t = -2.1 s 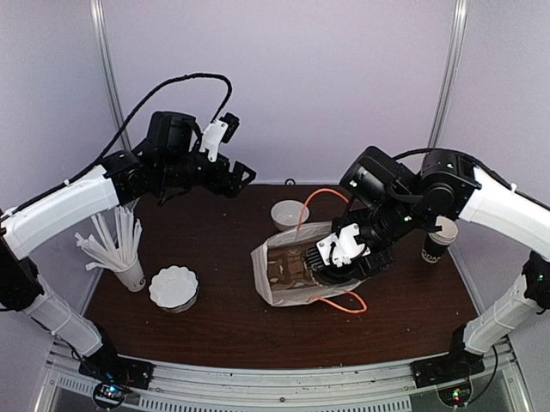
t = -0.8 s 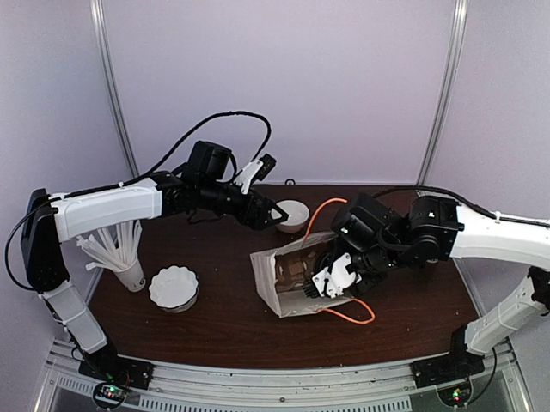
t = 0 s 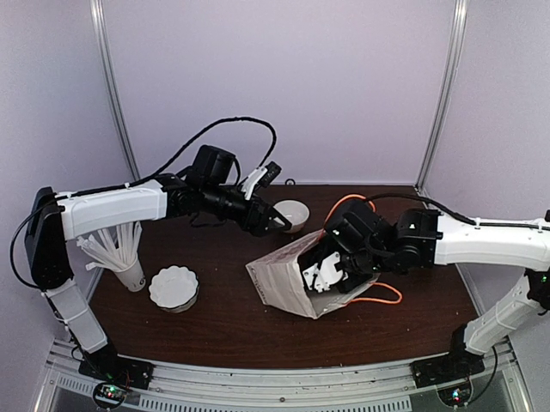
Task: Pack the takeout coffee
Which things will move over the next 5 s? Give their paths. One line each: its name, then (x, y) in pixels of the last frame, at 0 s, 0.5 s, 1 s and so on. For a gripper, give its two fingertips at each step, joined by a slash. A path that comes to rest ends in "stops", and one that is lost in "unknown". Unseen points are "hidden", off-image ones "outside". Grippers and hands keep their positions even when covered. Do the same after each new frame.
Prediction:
white paper bag with orange handles: (308, 275) (304, 263) (301, 257) (301, 258) (302, 264) (303, 266) (302, 265) (304, 263) (315, 255) (324, 254) (332, 256)
robot's left gripper: (276, 215)/(290, 227) (274, 219)/(288, 230) (268, 218)/(283, 231) (257, 217)/(273, 229) (245, 194)/(259, 207) (260, 202)/(273, 212) (260, 210)/(273, 219) (261, 211)/(274, 220) (269, 210)/(275, 215) (277, 207)/(282, 211) (282, 202)/(290, 207)
robot's right gripper: (333, 276)/(323, 248) (326, 266)/(317, 238) (319, 259)/(314, 233) (317, 261)/(312, 237) (319, 275)/(316, 252) (318, 275)/(315, 252) (316, 274)/(314, 252) (309, 277)/(309, 244) (313, 272)/(311, 239) (314, 279)/(310, 249) (316, 258)/(306, 225)

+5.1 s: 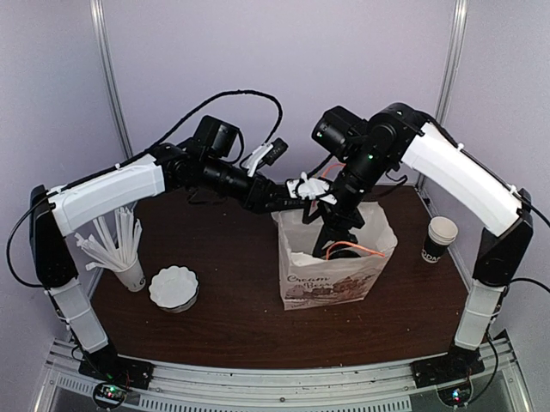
white paper bag with orange handles: (333, 256) (334, 254) (333, 252) (339, 274) (325, 307) (320, 306) (328, 279) (333, 261) stops
coffee cup with black lid: (342, 268) hidden hidden (350, 290) (343, 307) (342, 309) hidden hidden hidden hidden hidden
robot's left gripper: (283, 199)/(292, 206) (309, 181)/(320, 188) (335, 173)/(336, 174) (351, 203)/(351, 203) (335, 258)/(335, 258) (350, 241)/(350, 241) (352, 207)/(356, 213) (349, 180)/(357, 189) (329, 168)/(348, 193) (223, 154)/(247, 177) (128, 201)/(147, 209)
robot's right gripper: (317, 255)/(307, 222) (333, 212)/(325, 180) (389, 159)/(389, 136) (398, 168)/(401, 150) (396, 177)/(400, 160) (401, 183)/(404, 164) (401, 190)/(404, 171) (399, 195)/(404, 176) (400, 199)/(405, 178) (406, 187)/(426, 173) (405, 190)/(424, 178)

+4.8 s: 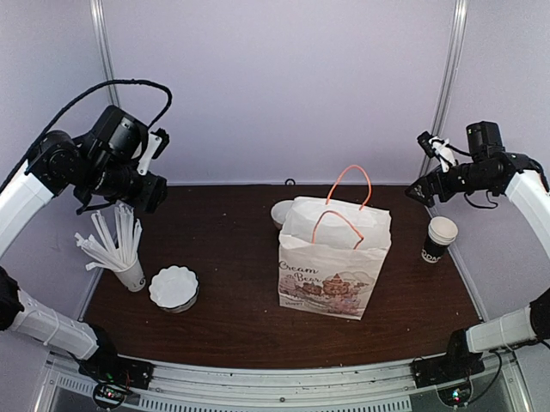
white wrapped straw: (112, 249) (112, 249) (112, 249) (113, 251) (114, 254) (111, 249) (108, 242) (109, 233) (124, 232) (204, 201) (257, 167)
robot's left gripper: (144, 186)/(165, 196) (124, 216)/(144, 223) (85, 228)/(113, 230) (83, 248)/(105, 250) (98, 245)/(108, 246) (101, 234)/(101, 234) (92, 219)/(92, 219) (92, 210)/(92, 210) (101, 209)/(101, 209) (166, 179)/(166, 179) (216, 143)/(216, 143)
robot's right gripper: (406, 191)/(426, 178) (403, 190)/(421, 178) (402, 189)/(419, 177) (401, 188)/(417, 177) stops

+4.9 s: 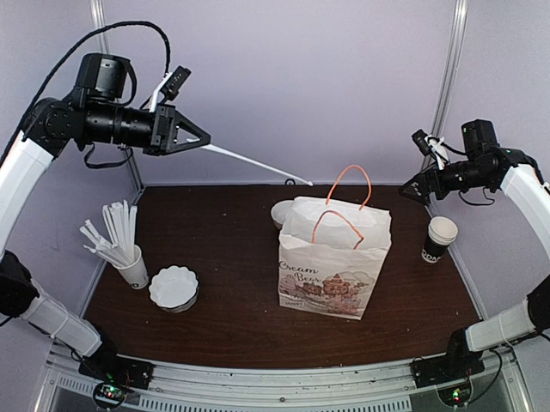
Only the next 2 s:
white wrapped straw: (253, 162) (279, 198) (299, 243) stops
robot's left gripper: (210, 141)/(210, 141) (248, 172)/(248, 172) (263, 176)/(282, 185) (206, 141)/(236, 164) unknown
robot's right gripper: (399, 191)/(415, 179) (399, 193)/(415, 181) (400, 192)/(417, 180) (412, 167)/(435, 158) unknown

